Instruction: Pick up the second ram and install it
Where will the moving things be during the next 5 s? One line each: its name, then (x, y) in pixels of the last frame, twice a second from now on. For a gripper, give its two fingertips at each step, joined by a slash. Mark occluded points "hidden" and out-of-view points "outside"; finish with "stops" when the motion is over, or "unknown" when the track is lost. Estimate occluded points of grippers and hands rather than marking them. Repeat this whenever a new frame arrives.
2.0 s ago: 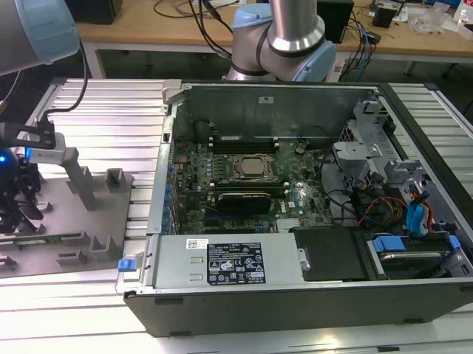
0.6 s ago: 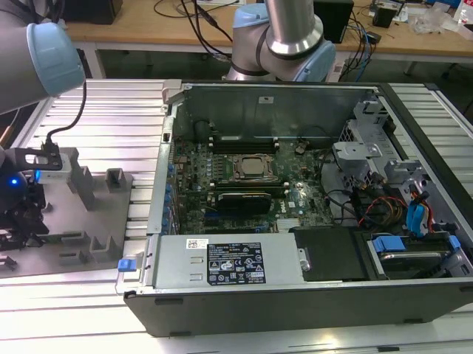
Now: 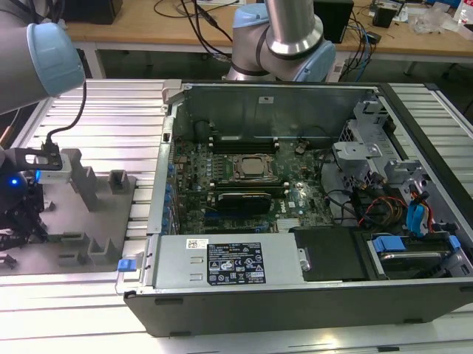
green RAM stick: (39, 238) (39, 238) (39, 238) (39, 238) (37, 237) (34, 233) (31, 229) (28, 225) (24, 220) (21, 216) (17, 211)
gripper: (36, 240)/(35, 242) (36, 240)/(35, 242) (36, 240)/(35, 242) (36, 240)/(35, 242) (34, 238)/(33, 240) (31, 234)/(30, 236) (27, 229)/(26, 231) (23, 225)/(22, 227) (19, 219)/(18, 221) (16, 215)/(15, 217) (13, 211)/(12, 212)

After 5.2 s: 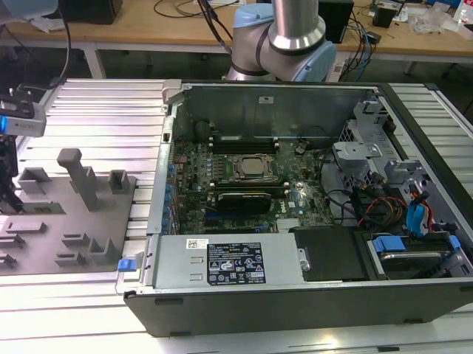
green RAM stick: (16, 209) (13, 205) (9, 201) (5, 195) (3, 190) (2, 185) (0, 181) (0, 174) (0, 164) (0, 154) (1, 150)
gripper: (11, 208)/(10, 210) (8, 204)/(7, 206) (5, 200)/(3, 201) (0, 194)/outside outside outside outside outside outside outside outside

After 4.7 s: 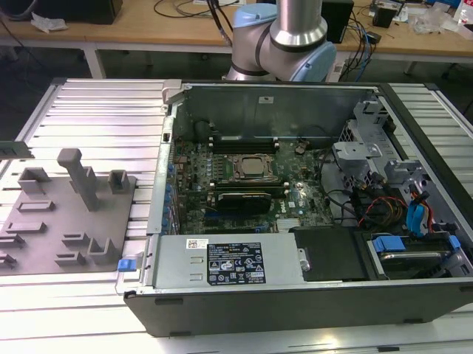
green RAM stick: (0, 150) (2, 149) (4, 147) (6, 146) (7, 144) (21, 144) (42, 143) (63, 143) (84, 142) (104, 142) (125, 141)
gripper: outside outside outside outside (6, 141)/(5, 143) (25, 141)/(24, 143) (51, 140)/(50, 142) (70, 139)/(69, 141) (83, 139)/(82, 141) (100, 138)/(99, 140) (126, 138)/(125, 140)

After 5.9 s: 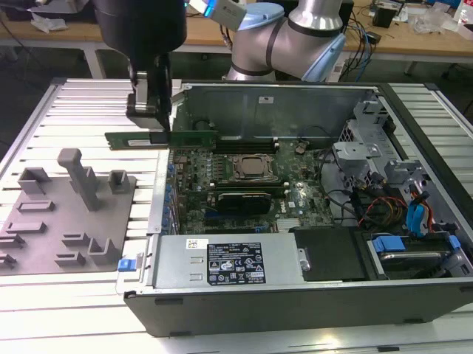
green RAM stick: (161, 140) (177, 139) (199, 137) (214, 136) (221, 135) (241, 131) (267, 127) (280, 126) (287, 127) stops
gripper: (161, 136)/(161, 138) (180, 135)/(180, 137) (197, 134)/(197, 136) (215, 132)/(215, 134) (222, 131)/(222, 133) (229, 129)/(229, 131) (265, 124)/(266, 125) (281, 121)/(281, 123) (286, 124)/(287, 125) stops

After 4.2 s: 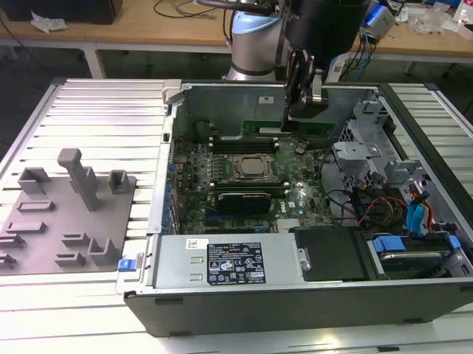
green RAM stick: (288, 128) (287, 128) (286, 129) (285, 132) (282, 137) (281, 141) (279, 145) (276, 148) (274, 150) stops
gripper: (288, 125)/(288, 127) (287, 124)/(287, 126) (285, 126)/(285, 128) (283, 130)/(284, 131) (281, 135)/(282, 136) (280, 139)/(280, 140) (279, 142)/(279, 143) (277, 149)/(277, 150) (273, 147)/(274, 149) stops

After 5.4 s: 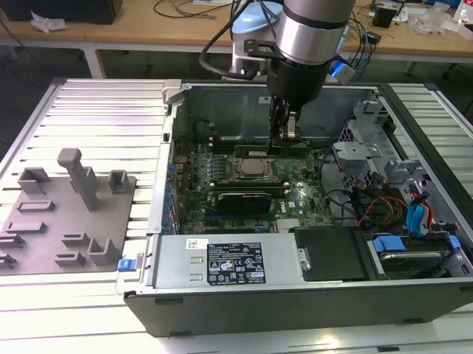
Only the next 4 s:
green RAM stick: (273, 153) (272, 155) (272, 157) (271, 159) (271, 162) (271, 164) (269, 166) (267, 169) (262, 171)
gripper: (272, 150)/(272, 151) (272, 153)/(272, 155) (271, 155)/(271, 156) (271, 157)/(271, 159) (270, 160)/(270, 162) (269, 163)/(270, 164) (269, 165)/(269, 166) (268, 167)/(269, 168) (260, 170)/(260, 172)

